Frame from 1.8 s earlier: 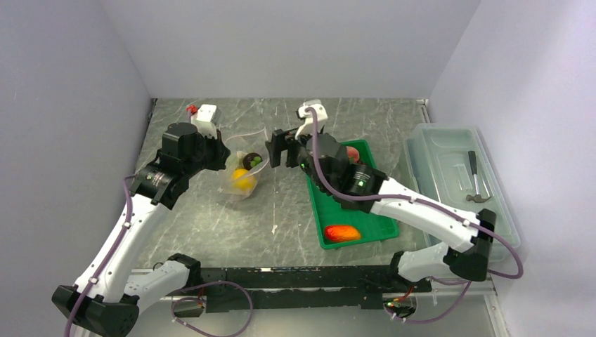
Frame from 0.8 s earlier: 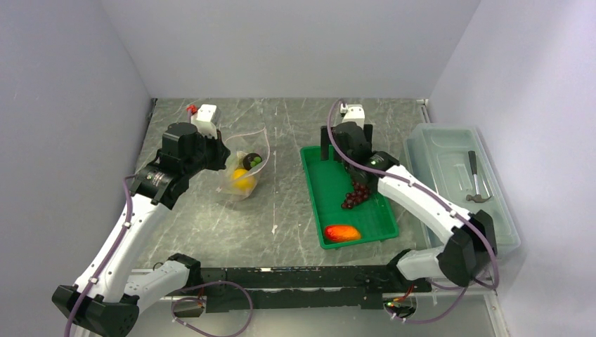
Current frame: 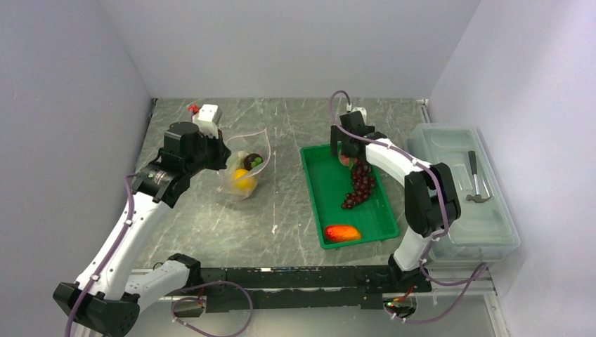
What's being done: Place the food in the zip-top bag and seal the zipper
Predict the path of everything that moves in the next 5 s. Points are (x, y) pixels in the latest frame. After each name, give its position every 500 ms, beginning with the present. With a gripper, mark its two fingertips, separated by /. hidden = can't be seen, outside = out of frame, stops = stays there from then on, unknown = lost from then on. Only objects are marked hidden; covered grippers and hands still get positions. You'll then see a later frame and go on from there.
pink peach: (348, 156) (348, 156) (347, 157) (345, 152) (331, 142) (298, 143) (266, 148) (245, 151) (244, 152) (243, 157) (244, 160)
robot's right gripper: (337, 152)/(362, 152) (337, 154)/(361, 154) (338, 154)/(357, 155) (338, 149)/(356, 149) (327, 138)/(346, 138) (293, 144)/(311, 137) (258, 149)/(275, 139) (238, 151)/(256, 142) (238, 152)/(257, 145) (235, 163)/(254, 155) (232, 168)/(257, 156)

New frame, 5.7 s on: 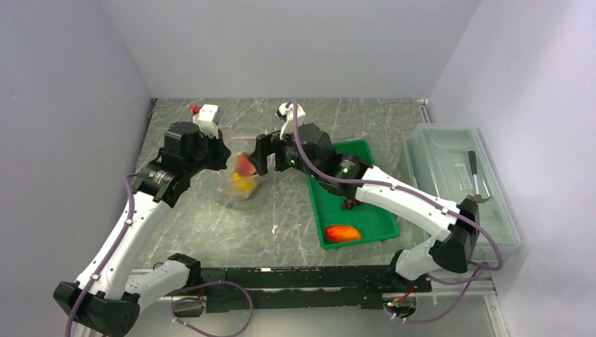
clear zip-top bag: (244, 168) (241, 159) (238, 148) (239, 144) (243, 157) (227, 168) (238, 168) (248, 169) stops
pink peach: (246, 165) (243, 161) (240, 155) (240, 155) (242, 169) (213, 180) (230, 179) (247, 177) (248, 176) (244, 175) (243, 175)
yellow lemon: (244, 182) (240, 178) (236, 172) (234, 170) (231, 179) (208, 199) (224, 197) (239, 194) stops
dark purple fruit with green cap: hidden hidden hidden (250, 152) (254, 168) (223, 192) (242, 189) (260, 186) stops
robot's left gripper: (230, 152)/(230, 152) (218, 152)/(218, 152) (224, 132)/(224, 132) (223, 149)/(223, 149) (225, 129)/(225, 129) (224, 156)/(224, 156) (219, 126)/(219, 126) (221, 157)/(221, 157) (221, 140)/(221, 140) (224, 148)/(224, 148) (225, 147)/(225, 147)
robot's right gripper: (249, 157)/(275, 146) (274, 168)/(300, 158) (296, 181)/(323, 174) (318, 188)/(345, 184) (318, 191)/(345, 188) (318, 195)/(345, 191) (319, 195)/(346, 191) (324, 200)/(352, 197) (332, 212)/(360, 208) (331, 226)/(357, 218) (330, 234)/(355, 223)

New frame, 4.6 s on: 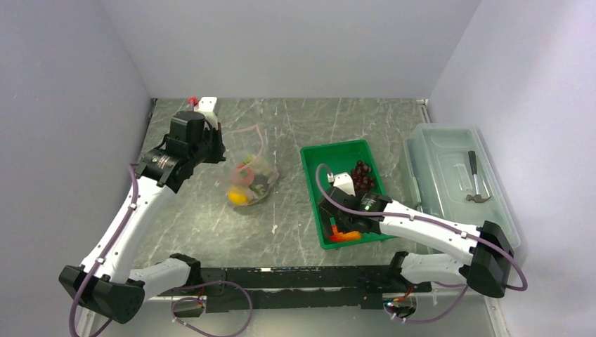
red-orange mango: (343, 234) (343, 234) (342, 233) (342, 232) (345, 230) (346, 229) (346, 227) (343, 222) stops
robot's right gripper: (331, 227)/(358, 219) (330, 235)/(355, 224) (330, 238)/(355, 225) (326, 229)/(349, 220) (330, 223)/(353, 217) (331, 225)/(355, 219) (334, 223)/(353, 218) (338, 204)/(344, 203) (329, 204)/(353, 199) (330, 219)/(356, 212) (330, 222)/(355, 214)

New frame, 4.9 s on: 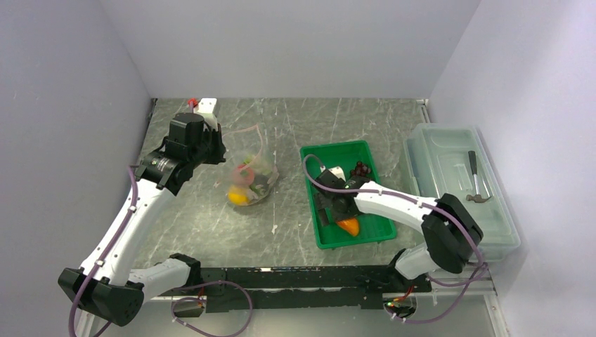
red-orange mango: (346, 222) (345, 221) (343, 212) (328, 187) (296, 157) (271, 143) (262, 144) (258, 149) (265, 179) stops
robot's left gripper: (225, 149)/(225, 149) (225, 149)/(225, 149) (225, 149)/(225, 149) (225, 149)/(225, 149) (229, 149)/(229, 149) (239, 151)/(239, 151) stops
robot's right gripper: (330, 221)/(355, 213) (334, 222)/(354, 215) (334, 212)/(351, 208) (318, 184)/(337, 182) (285, 154)/(302, 151) (257, 141)/(273, 135) (246, 144)/(262, 136) (248, 149)/(264, 140) (247, 152)/(268, 141) (261, 145)/(284, 134) (290, 156)/(315, 145)

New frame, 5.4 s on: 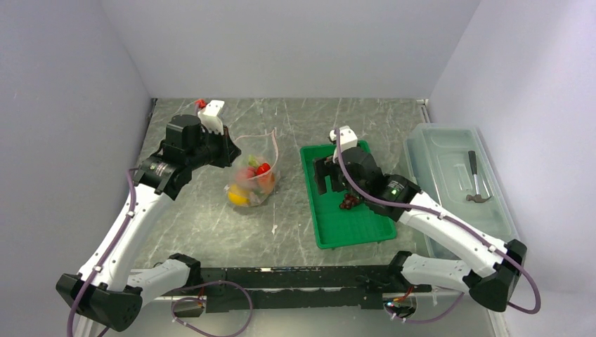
dark red grape bunch: (359, 185) (359, 185) (359, 185) (359, 185) (359, 185) (358, 185) (356, 187) (354, 179) (348, 170) (327, 161) (296, 156)
robot's right gripper: (316, 177)/(341, 167) (338, 194)/(362, 187) (350, 198)/(376, 192) (352, 178)/(372, 194) (349, 177)/(370, 192) (350, 182)/(373, 194) (354, 190)/(364, 193) (358, 183)/(360, 184) (355, 173)/(358, 174) (330, 163)/(333, 163) (301, 157)/(304, 156)

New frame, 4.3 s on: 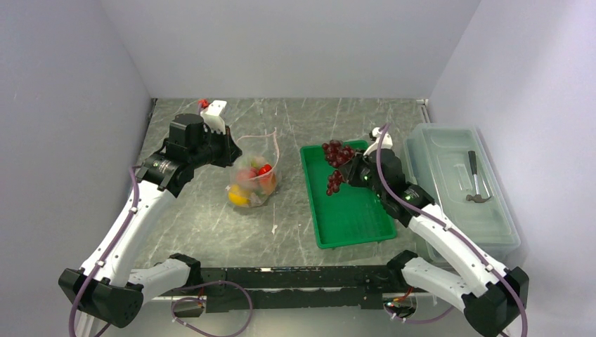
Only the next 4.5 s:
red-orange mango: (266, 179) (266, 179) (266, 179) (266, 179) (266, 180) (260, 186) stops
dark red grape bunch: (339, 164) (301, 156) (286, 155) (276, 156) (272, 159) (266, 162) (261, 167) (259, 168) (254, 171) (251, 170)
robot's right gripper: (341, 168)/(344, 168) (309, 158)/(312, 157) (293, 157)/(296, 156) (283, 159)/(287, 158) (277, 160)/(281, 160) (270, 164)/(274, 164) (262, 167)/(266, 168) (259, 171)/(262, 171) (253, 169)/(256, 170) (253, 170)/(256, 171)

